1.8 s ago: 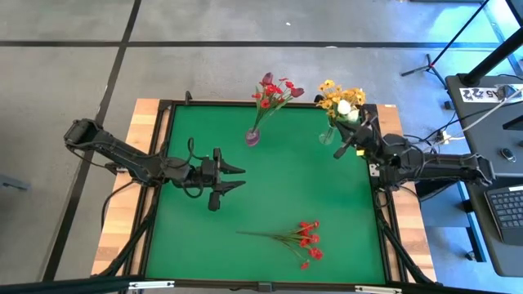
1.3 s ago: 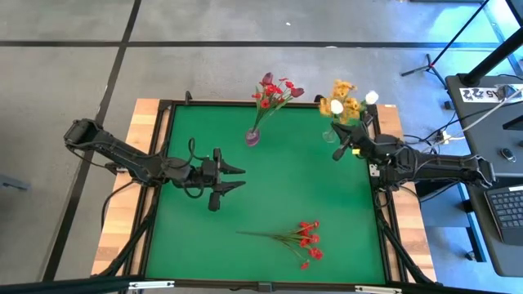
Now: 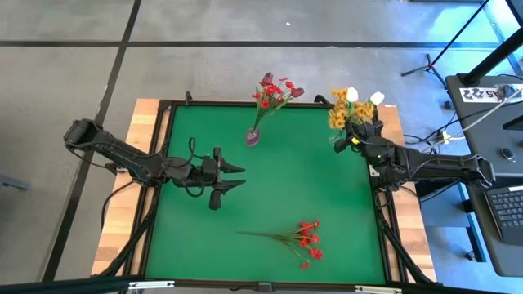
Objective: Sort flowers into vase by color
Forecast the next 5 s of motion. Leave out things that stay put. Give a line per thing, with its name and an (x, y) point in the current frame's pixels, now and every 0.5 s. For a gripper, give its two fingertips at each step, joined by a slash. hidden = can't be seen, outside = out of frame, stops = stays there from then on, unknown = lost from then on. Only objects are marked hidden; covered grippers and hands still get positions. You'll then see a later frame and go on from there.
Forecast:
white tulips: (358, 109) (358, 114) (356, 116) (357, 119) stops
robot's left gripper: (245, 172)/(245, 181) (246, 172)/(246, 181) (245, 173)/(246, 182) (245, 174)/(245, 183) (245, 174)/(245, 183) (245, 174)/(245, 183) (246, 187)/(244, 196) (254, 213)/(252, 222) (265, 230)/(263, 239) (267, 232)/(265, 242) (269, 231)/(267, 240)
robot's right gripper: (345, 119)/(345, 119) (341, 124)/(342, 124) (339, 126)/(340, 125) (331, 134)/(339, 128) (337, 131)/(347, 124) (346, 130)/(354, 122) (348, 136)/(351, 126) (353, 137)/(350, 124) (333, 145)/(337, 133) (334, 167)/(339, 154) (322, 174)/(327, 162)

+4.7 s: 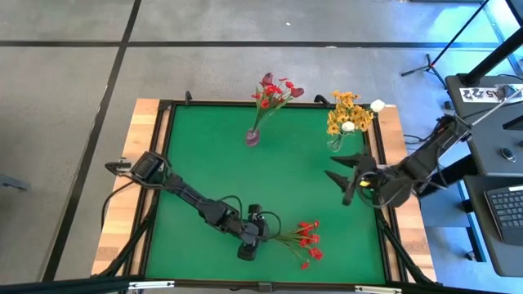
red poppy bunch: (294, 240) (294, 240) (294, 228) (283, 203) (273, 177) (274, 178) (274, 179) (275, 177) (275, 169) (282, 168) (292, 174)
robot's left gripper: (268, 231)/(266, 241) (270, 230)/(269, 239) (271, 231)/(271, 232) (260, 208)/(260, 208) (242, 185)/(242, 185) (255, 198)/(255, 198) (255, 187)/(255, 187) (254, 189)/(254, 189) (255, 190)/(255, 190) (260, 180)/(260, 180) (270, 188)/(270, 188)
robot's right gripper: (327, 170)/(332, 157) (321, 177)/(326, 164) (318, 183)/(321, 170) (320, 182)/(323, 169) (321, 182)/(324, 168) (319, 182)/(323, 169) (310, 191)/(314, 177) (287, 197)/(290, 182) (269, 189)/(270, 174) (269, 189)/(269, 174) (269, 185)/(269, 172)

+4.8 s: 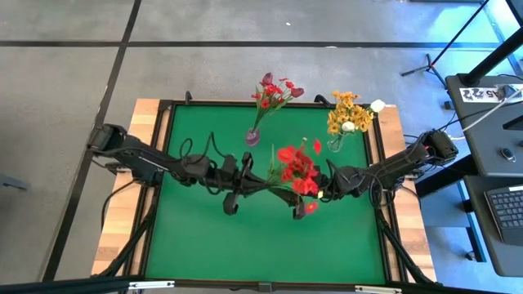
red poppy bunch: (292, 174) (293, 175) (288, 177) (284, 179) (282, 179) (281, 178) (272, 167) (262, 159) (256, 142) (250, 119) (245, 104)
robot's left gripper: (269, 185)/(269, 185) (271, 187)/(271, 188) (270, 189)/(269, 196) (271, 188)/(270, 196) (271, 189)/(270, 194) (270, 192)/(270, 192) (266, 183)/(266, 183) (256, 171)/(256, 171) (255, 155)/(255, 155) (253, 131)/(253, 131) (247, 118)/(247, 118)
robot's right gripper: (269, 187)/(269, 172) (268, 182)/(268, 180) (267, 185)/(267, 184) (266, 189)/(266, 188) (266, 190)/(266, 188) (266, 192)/(266, 188) (274, 201)/(272, 184) (281, 198)/(282, 180) (289, 203)/(293, 186) (298, 199)/(301, 182) (315, 200)/(316, 182)

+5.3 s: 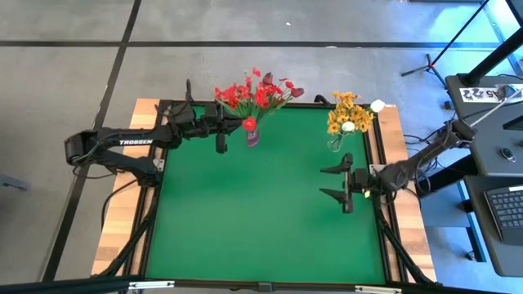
red poppy bunch: (243, 101) (239, 98) (239, 100) (239, 101) (239, 103) (247, 104) (255, 105) (258, 109) stops
robot's left gripper: (247, 120)/(247, 120) (246, 116)/(246, 116) (252, 118)/(252, 118) (246, 112)/(246, 112) (246, 117)/(246, 117) (256, 116)/(256, 116) (256, 120)/(256, 120) (255, 124)/(255, 124) (253, 123)/(254, 124) (253, 127)/(255, 133) (244, 126)/(246, 134)
robot's right gripper: (320, 190)/(321, 172) (332, 175)/(332, 163) (331, 179)/(331, 177) (337, 173)/(337, 173) stops

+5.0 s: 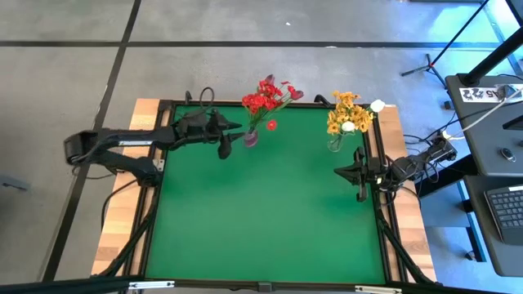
robot's left gripper: (243, 127)/(245, 134) (231, 145)/(231, 145) (212, 151)/(212, 151) (213, 161)/(213, 161) (213, 166)/(213, 166) (212, 171)/(212, 171) stops

